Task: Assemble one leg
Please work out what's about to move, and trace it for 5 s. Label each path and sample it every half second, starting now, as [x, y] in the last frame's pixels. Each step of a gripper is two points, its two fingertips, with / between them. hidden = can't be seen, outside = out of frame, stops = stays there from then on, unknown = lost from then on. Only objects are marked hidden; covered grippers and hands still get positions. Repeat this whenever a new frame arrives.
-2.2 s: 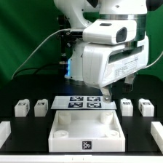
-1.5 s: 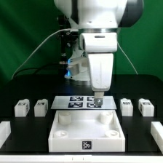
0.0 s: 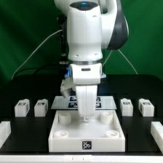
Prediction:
white square tabletop: [87, 129] [95, 131] [104, 134] [112, 136] [121, 139] [123, 140] stops
robot gripper: [87, 122]/[87, 118] [94, 123]/[94, 120] [102, 125]/[101, 122] [109, 127]/[109, 124] [117, 129]/[116, 126] [119, 133]/[117, 125] [119, 136]/[116, 122] [119, 137]/[115, 122] [116, 117]/[122, 105] [126, 104]/[150, 97] [137, 102]/[162, 98]

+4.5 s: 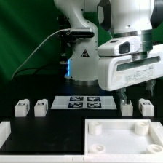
white table leg with tags: [146, 107] [146, 107] [146, 107] [146, 107] [146, 107] [146, 107] [147, 107] [148, 107] [148, 103] [149, 96] [149, 88]
robot gripper: [126, 104]/[150, 97] [137, 102]/[162, 98] [137, 101]/[162, 100] [130, 105]/[160, 104] [132, 103]/[162, 102] [134, 105]/[159, 105] [137, 108]/[155, 107] [141, 108]/[153, 107] [141, 104]/[154, 103] [143, 96]/[157, 94] [142, 85]/[158, 82]

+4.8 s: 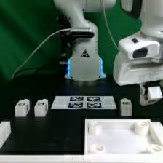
white table leg with tags: [151, 96] [145, 76] [137, 80] [154, 95] [153, 115] [157, 123] [156, 130] [156, 131] stops
robot gripper: [145, 95]/[160, 92] [137, 71]/[155, 67] [127, 72]/[146, 71] [144, 86]/[162, 84] [142, 106]/[162, 104] [146, 115]/[162, 112] [144, 122]/[162, 119] [143, 125]/[162, 122] [139, 127]/[162, 123] [138, 126]/[162, 121] [138, 123]/[162, 118]

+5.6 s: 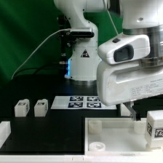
robot gripper: [138, 121]/[162, 114] [137, 122]/[162, 116] [139, 124]/[162, 121] [145, 123]/[162, 122] [144, 122]/[161, 124] [144, 120]/[160, 125] [154, 118]/[162, 126] [154, 114]/[162, 130] [140, 121]/[162, 125] [141, 122]/[162, 125] [143, 123]/[162, 125]

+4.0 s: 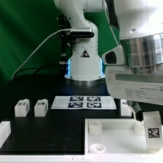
robot gripper: [140, 121]/[162, 125] [141, 122]/[162, 125] [143, 123]/[162, 125] [144, 123]/[162, 125] [143, 122]/[162, 124] [142, 121]/[162, 124] [142, 125]/[162, 126] [142, 129]/[162, 128] [142, 126]/[158, 131] [143, 124]/[158, 134] [143, 126]/[160, 133]

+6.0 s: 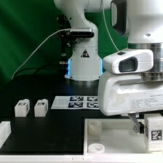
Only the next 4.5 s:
robot gripper: [142, 133]/[162, 130] [143, 130]/[162, 131] [146, 130]/[160, 139] [151, 130]/[159, 141] [141, 125]/[162, 136] [136, 129]/[162, 130] [143, 131]/[162, 131] [146, 130]/[162, 136] [150, 130]/[161, 141] [152, 130]/[160, 145]

